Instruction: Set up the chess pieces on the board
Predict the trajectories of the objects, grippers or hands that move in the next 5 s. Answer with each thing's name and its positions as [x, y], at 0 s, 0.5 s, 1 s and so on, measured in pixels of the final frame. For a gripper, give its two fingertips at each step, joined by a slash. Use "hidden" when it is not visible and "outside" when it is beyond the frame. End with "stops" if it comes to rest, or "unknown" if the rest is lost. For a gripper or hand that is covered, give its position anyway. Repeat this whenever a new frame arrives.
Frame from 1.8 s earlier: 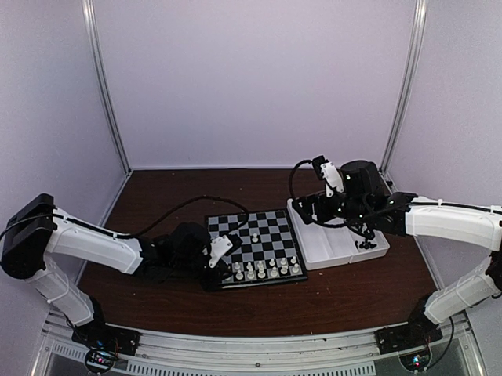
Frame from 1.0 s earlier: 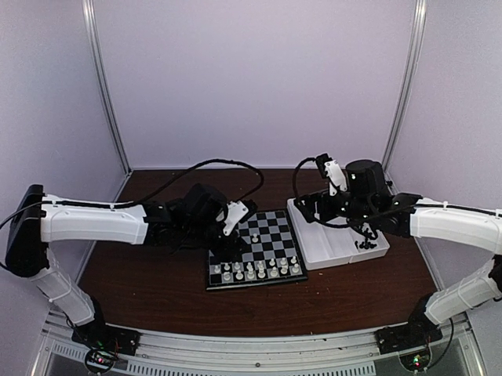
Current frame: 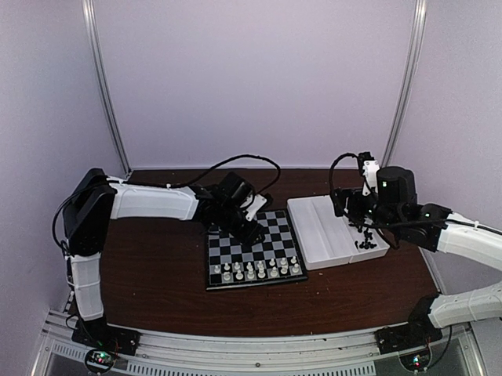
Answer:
white chess rook: hidden hidden hidden [255, 238] hidden hidden [256, 238] [248, 239] [226, 242] [213, 258] [207, 277]
left gripper: [253, 244]/[264, 237] [254, 243]/[265, 236] [256, 242]/[267, 235] [252, 238]/[262, 231] [255, 242]/[265, 235] [254, 242]/[264, 235] [254, 240]/[260, 235] [245, 240]/[251, 235] [223, 243]/[229, 239] [209, 259]/[216, 255] [203, 277]/[209, 273]

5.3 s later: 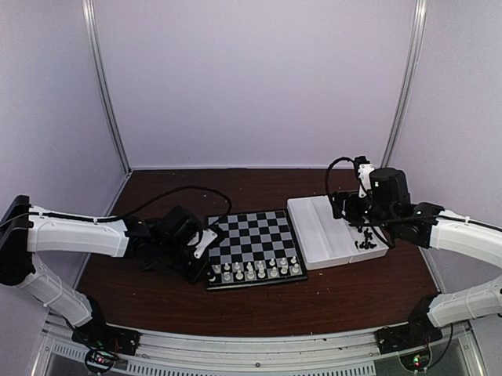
left gripper: [208, 277]/[213, 273] [209, 278]/[215, 273] [211, 278]/[216, 273] [212, 279]/[218, 273] [209, 277]/[216, 271] [206, 276]/[214, 269] [195, 261]/[203, 253] [173, 234]/[179, 223] [153, 222]/[157, 208] [142, 231]/[144, 219] [144, 234]/[145, 222]
right gripper: [335, 219]/[331, 201] [336, 219]/[331, 201] [336, 219]/[332, 201] [336, 219]/[332, 201] [337, 219]/[333, 201] [337, 219]/[333, 201] [341, 216]/[338, 199] [364, 208]/[363, 193] [382, 222]/[384, 209] [369, 226]/[370, 214] [369, 223]/[370, 211]

